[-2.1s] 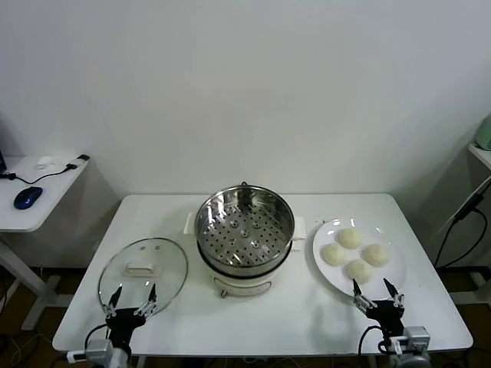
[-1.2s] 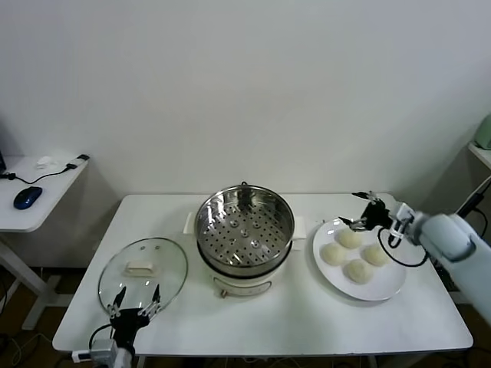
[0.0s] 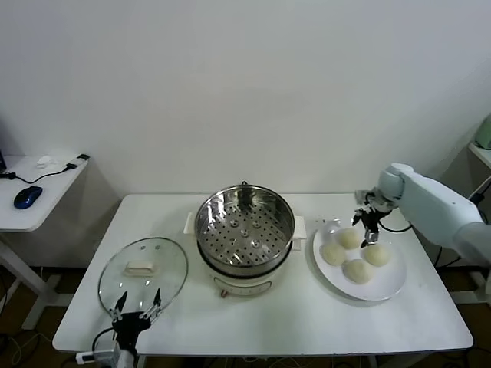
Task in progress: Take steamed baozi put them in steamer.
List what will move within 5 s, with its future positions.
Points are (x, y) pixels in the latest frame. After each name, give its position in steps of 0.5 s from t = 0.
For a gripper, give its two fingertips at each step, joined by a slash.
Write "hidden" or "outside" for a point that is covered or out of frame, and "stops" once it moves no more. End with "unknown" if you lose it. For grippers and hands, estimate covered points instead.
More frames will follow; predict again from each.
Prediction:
white baozi: (350, 238) (348, 238) (332, 206) (278, 189) (249, 203) (247, 212) stops
robot's right gripper: (353, 227)/(359, 250) (350, 230)/(354, 247) (331, 191)/(337, 206) (249, 179)/(266, 191) (242, 208)/(261, 213) (238, 209)/(259, 215) (241, 195)/(268, 205) (319, 187)/(338, 210) (346, 232)/(353, 258) (339, 241)/(342, 266) (335, 246)/(336, 265)

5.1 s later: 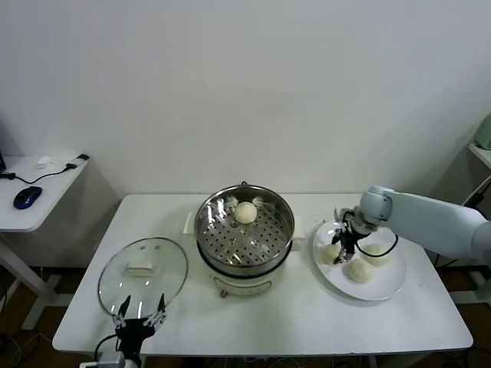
white baozi: (333, 254) (305, 222) (267, 195) (225, 221) (219, 231) stops
white baozi: (359, 271) (359, 271) (359, 271) (359, 271) (359, 271) (359, 271) (359, 270) (359, 270) (358, 269) (346, 245) (288, 201)
robot's left gripper: (129, 297)/(162, 295) (130, 295)/(163, 292) (131, 288)/(164, 286) (131, 289)/(165, 287) (131, 289)/(164, 287) (131, 288)/(165, 286) (129, 289)/(163, 287) (129, 292)/(162, 289) (130, 290)/(163, 288) stops
robot's right gripper: (335, 246)/(337, 265) (327, 201)/(331, 219) (252, 189)/(254, 209) (225, 216)/(226, 236) (220, 214)/(221, 241) (289, 191)/(298, 218) (360, 233)/(370, 261) (365, 254)/(372, 281) (360, 260)/(365, 283) (352, 226)/(359, 247) (267, 195)/(288, 213)

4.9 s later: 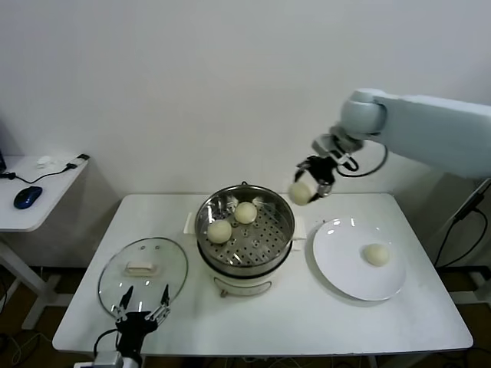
white baozi: (301, 192) (254, 232) (242, 253) stops
white baozi: (376, 255) (376, 255) (376, 255) (376, 255) (376, 255) (376, 255) (375, 255) (353, 218) (331, 182) (260, 197) (266, 223)
robot's right gripper: (284, 187)/(301, 206) (243, 237)/(268, 244) (229, 251)/(257, 256) (251, 218)/(281, 230) (353, 199)/(371, 224) (381, 232)/(391, 257) (378, 242)/(385, 266) (374, 237)/(380, 258) (324, 169)/(329, 191) (265, 190)/(269, 214) (270, 219)/(274, 241)

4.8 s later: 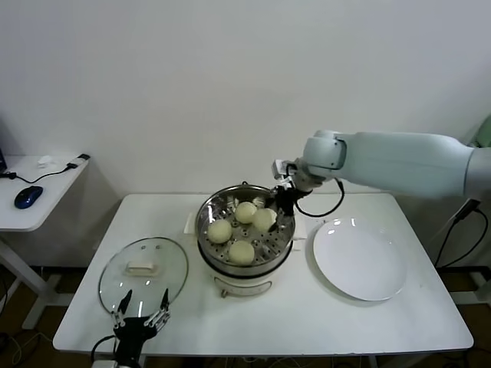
white baozi: (265, 219) (268, 228) stops
glass lid with white handle: (143, 278) (143, 278) (143, 278) (143, 278) (143, 278) (143, 278) (143, 278) (143, 278) (143, 278) (143, 278) (129, 269)
robot's left gripper: (130, 292)/(166, 290) (130, 292)/(165, 290) (130, 292)/(165, 289) (124, 281)/(159, 279) (118, 269)/(154, 269) (101, 265)/(136, 272) (117, 267)/(135, 281) (126, 259)/(136, 273) (130, 254)/(137, 267) (135, 260)/(137, 264) (126, 255)/(127, 256)
robot's right gripper: (269, 211)/(272, 234) (271, 217)/(274, 241) (266, 187)/(266, 212) (304, 131)/(286, 151) (365, 168)/(338, 177) (384, 253)/(356, 255) (382, 270)/(353, 270) (386, 274)/(356, 273) stops

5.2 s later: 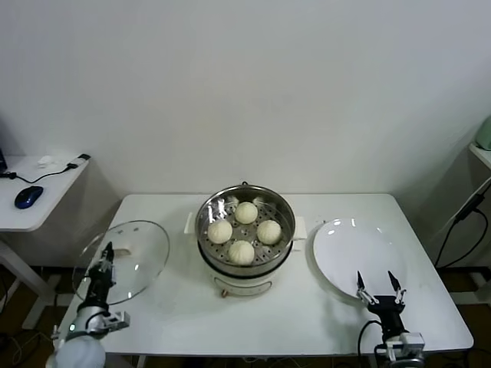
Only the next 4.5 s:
glass lid with white handle: (121, 263) (145, 232) (204, 222) (242, 220) (247, 226) stops
robot's left gripper: (113, 246)/(114, 247) (125, 209)/(126, 211) (191, 199)/(192, 201) (231, 196)/(232, 197) (239, 201)/(240, 203) (238, 203)/(238, 205) (240, 201)/(242, 210) (230, 196)/(240, 218) (151, 209)/(184, 222) (119, 253)/(153, 254)
robot's right gripper: (391, 274)/(360, 273) (395, 271)/(363, 271) (395, 272)/(363, 272) (398, 275)/(366, 274) (402, 275)/(369, 273) (403, 274)/(370, 271) (402, 272)/(369, 270) (396, 272)/(364, 271) stops

